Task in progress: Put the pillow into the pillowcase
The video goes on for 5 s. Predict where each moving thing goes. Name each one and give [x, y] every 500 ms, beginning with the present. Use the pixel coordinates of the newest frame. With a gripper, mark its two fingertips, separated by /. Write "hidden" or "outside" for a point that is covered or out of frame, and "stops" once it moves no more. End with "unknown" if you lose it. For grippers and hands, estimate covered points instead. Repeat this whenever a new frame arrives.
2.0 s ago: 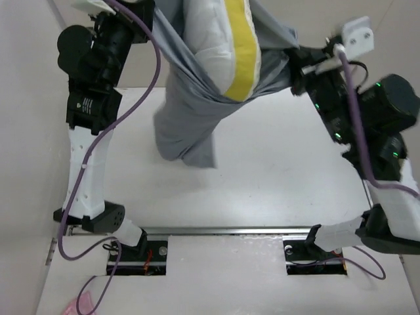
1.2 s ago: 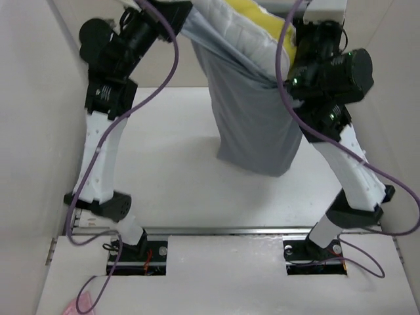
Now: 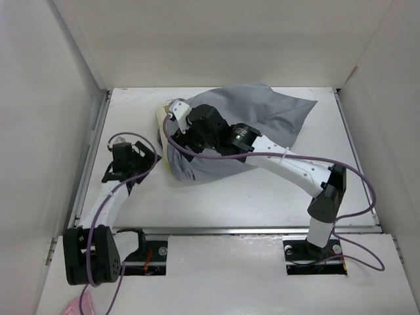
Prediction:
white pillow with yellow stripe: [223, 133] [228, 129] [246, 127] [250, 127] [256, 123] [256, 123] [257, 123] [265, 127] [281, 139] [281, 139] [268, 136]
grey pillowcase: [233, 131] [240, 127] [256, 125] [259, 125] [263, 122] [264, 122] [264, 122] [273, 125] [290, 138] [287, 140] [274, 136]
robot's left gripper: [148, 170]/[159, 157] [180, 153]/[181, 152] [212, 163]/[212, 163] [216, 165]/[217, 165] [227, 164]/[228, 163] [199, 152]/[207, 150] [211, 159]/[212, 158] [229, 157]/[230, 157] [217, 162]/[221, 161] [202, 117]/[216, 113] [226, 127]/[227, 127]
robot's right gripper: [179, 149]/[192, 133] [208, 169]/[215, 163] [215, 177]/[222, 172] [219, 180]/[219, 180] [209, 198]/[210, 196] [218, 185]/[231, 177] [230, 170]/[234, 168] [215, 178]/[215, 178] [209, 187]/[226, 170] [238, 158]/[260, 158] [250, 163]/[271, 166]

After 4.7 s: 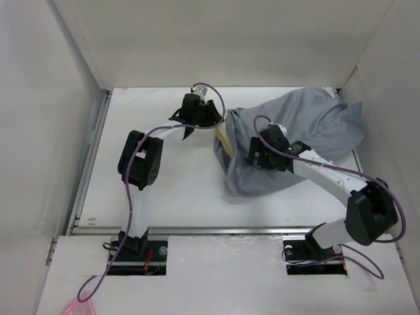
white pillow with yellow stripe: [281, 139] [256, 132] [241, 128] [242, 127] [243, 127] [246, 126] [248, 126] [251, 126] [251, 126] [248, 126] [245, 126]
grey pillowcase: [287, 140] [261, 133] [245, 129] [245, 129] [246, 129] [250, 129] [253, 129] [256, 129] [257, 129] [253, 130] [249, 131]
robot's left gripper: [217, 122]/[223, 120] [218, 154]/[219, 154] [197, 170]/[217, 170] [192, 169]/[209, 168] [207, 162]/[208, 162] [207, 161]/[222, 165] [214, 151]/[221, 153] [222, 155]/[229, 158] [228, 161]/[230, 162] [217, 156]/[218, 157] [204, 172]/[215, 174]
robot's right gripper: [249, 163]/[270, 166] [256, 163]/[278, 164] [242, 159]/[262, 152] [214, 188]/[230, 179] [218, 174]/[229, 172] [241, 170]/[241, 170] [245, 172]/[245, 172] [246, 172]/[247, 172] [247, 172]/[247, 173] [249, 164]/[249, 164] [223, 173]/[239, 170]

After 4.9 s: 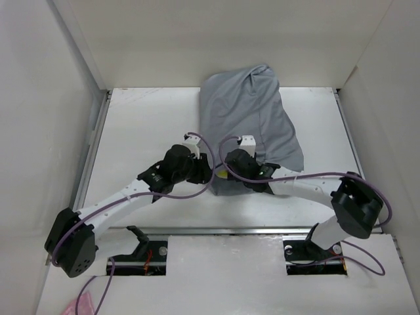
grey pillowcase: [249, 131] [248, 132] [247, 133] [247, 133] [247, 134] [242, 143] [240, 150] [242, 149] [253, 152] [249, 147] [244, 142]
robot's left gripper: [206, 172]/[213, 174] [199, 166]/[219, 169] [192, 165]/[213, 166] [190, 165]/[211, 165] [186, 165]/[207, 165] [180, 163]/[203, 160] [186, 178]/[207, 176] [203, 187]/[219, 186] [209, 167]/[218, 166] [177, 127]/[189, 122] [159, 134]/[179, 126]
robot's right gripper: [230, 170]/[243, 169] [224, 175]/[241, 168] [235, 168]/[235, 168] [229, 173]/[241, 161] [231, 174]/[231, 174] [217, 230]/[219, 224] [208, 174]/[225, 155] [265, 166]/[282, 168] [282, 171]/[283, 171] [260, 194]/[274, 197] [294, 123]/[314, 134]

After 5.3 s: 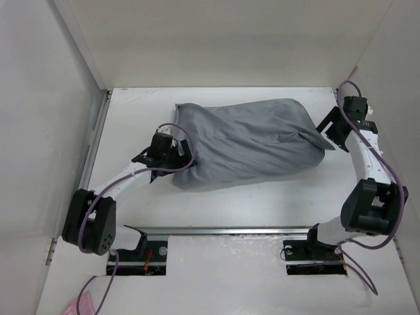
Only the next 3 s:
grey pillowcase: [246, 142] [253, 129] [246, 127] [235, 132] [228, 136] stops
robot's left gripper: [176, 169]/[195, 163] [191, 124]/[191, 124] [165, 137]/[176, 133] [142, 162]/[161, 146] [145, 129]/[164, 115] [163, 151]/[179, 139] [134, 122]/[153, 107]
robot's right gripper: [321, 132]/[339, 145] [319, 133]/[319, 133] [320, 143]/[323, 146] [325, 138]/[338, 150] [298, 126]/[318, 134] [282, 144]/[299, 152] [309, 105]/[331, 113]

